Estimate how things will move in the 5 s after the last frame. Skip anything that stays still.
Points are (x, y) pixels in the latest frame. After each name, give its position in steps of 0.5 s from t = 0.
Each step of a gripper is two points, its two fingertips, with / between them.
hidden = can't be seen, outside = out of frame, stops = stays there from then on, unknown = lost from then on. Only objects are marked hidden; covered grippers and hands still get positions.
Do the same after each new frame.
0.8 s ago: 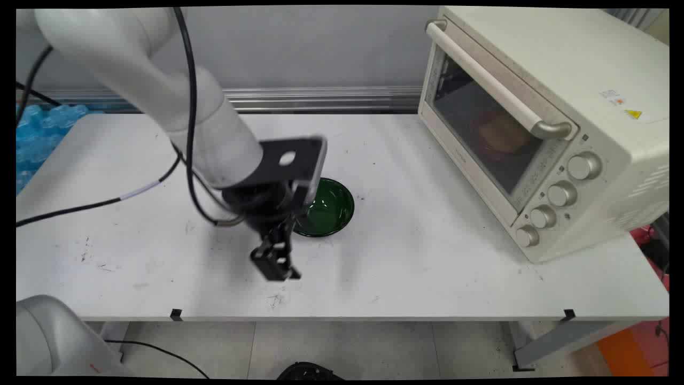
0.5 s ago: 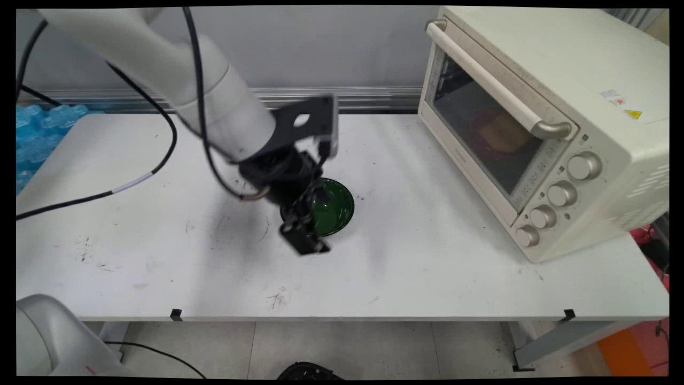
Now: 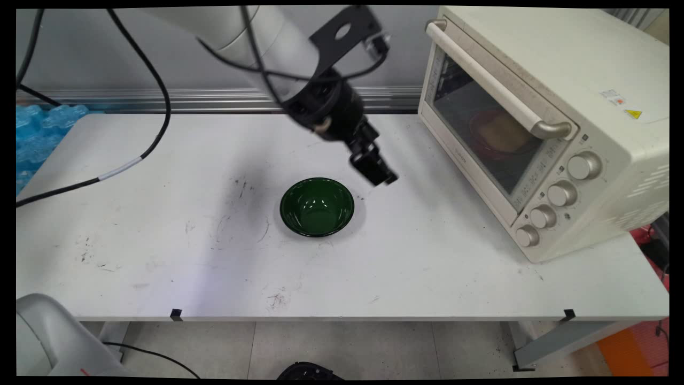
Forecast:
cream toaster oven door with glass window and handle: (488, 119) (488, 119) (488, 119) (488, 119) (488, 119) (488, 119) (487, 119) (481, 121) (470, 126) (459, 131) (450, 140)
black robot gripper: (386, 183)/(397, 178) (435, 131)/(445, 124) (483, 82)/(491, 75) (495, 62)/(503, 54) (495, 59)/(502, 52) (495, 69)/(502, 63) (496, 79)/(502, 74) (485, 90)/(480, 85) (467, 106)/(461, 100) (451, 119)/(445, 113) (437, 134)/(431, 128)

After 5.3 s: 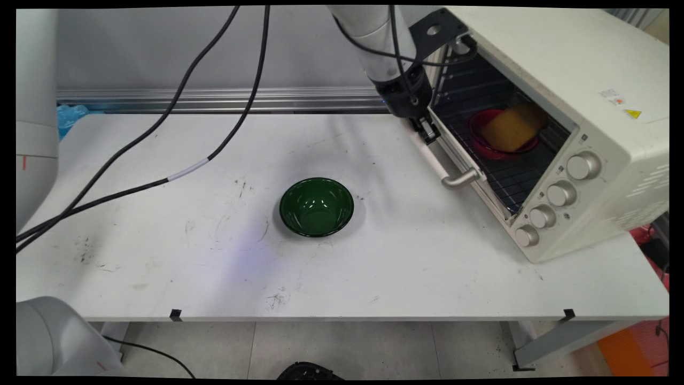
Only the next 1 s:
cream toaster oven door with glass window and handle: (446, 144) (440, 155) (436, 164)
black robot gripper: (429, 144)/(423, 138) (413, 157)/(408, 151) (398, 167)/(393, 162)

